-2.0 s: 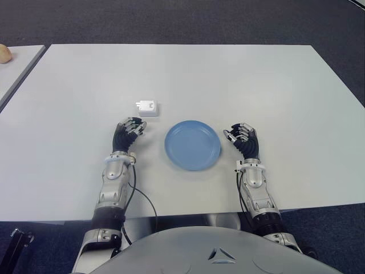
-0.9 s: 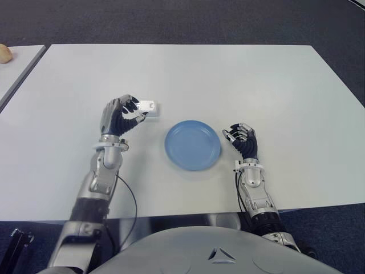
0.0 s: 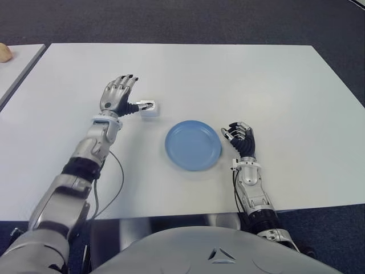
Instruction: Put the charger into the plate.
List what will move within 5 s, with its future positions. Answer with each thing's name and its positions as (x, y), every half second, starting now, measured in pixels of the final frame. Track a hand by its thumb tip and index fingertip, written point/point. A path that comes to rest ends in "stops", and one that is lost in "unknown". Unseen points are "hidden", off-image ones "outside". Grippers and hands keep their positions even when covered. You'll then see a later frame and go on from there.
white charger: (148, 108) (148, 108) (148, 108) (148, 108) (148, 108) (148, 109) (147, 110) (146, 110) (146, 109) (147, 105) (148, 101)
left robot hand: (152, 104)/(137, 79) (156, 107)/(143, 84) (155, 118)/(146, 96) (155, 121)/(147, 99) (155, 122)/(147, 100) (155, 121)/(146, 101) (154, 121)/(144, 101) (152, 119)/(141, 101) (152, 118)/(140, 100) (153, 114)/(141, 96) (153, 110)/(142, 91)

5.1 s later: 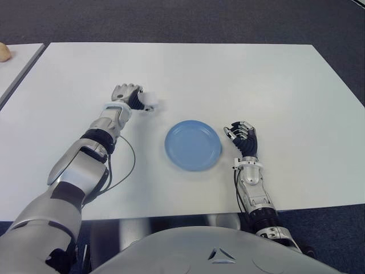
white charger: (148, 100) (163, 93) (174, 96) (187, 113) (187, 129) (187, 136) (186, 140) stops
left robot hand: (153, 109)/(142, 90) (167, 105)/(158, 82) (178, 110)/(170, 84) (188, 126)/(185, 100) (187, 141)/(186, 116) (186, 147)/(187, 122) (183, 151)/(187, 127) (184, 153)/(192, 126) (186, 153)/(198, 122) (189, 153)/(200, 121) (192, 148)/(199, 114)

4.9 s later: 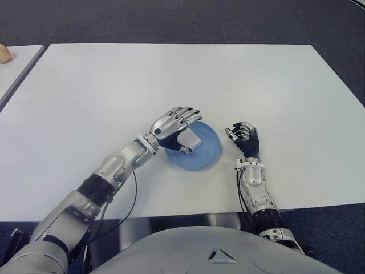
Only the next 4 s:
left robot hand: (191, 151)/(202, 117) (193, 137)/(189, 101) (177, 125)/(163, 98) (156, 124)/(145, 109) (148, 123)/(141, 117) (149, 122)/(142, 117) (150, 123)/(143, 118) stops

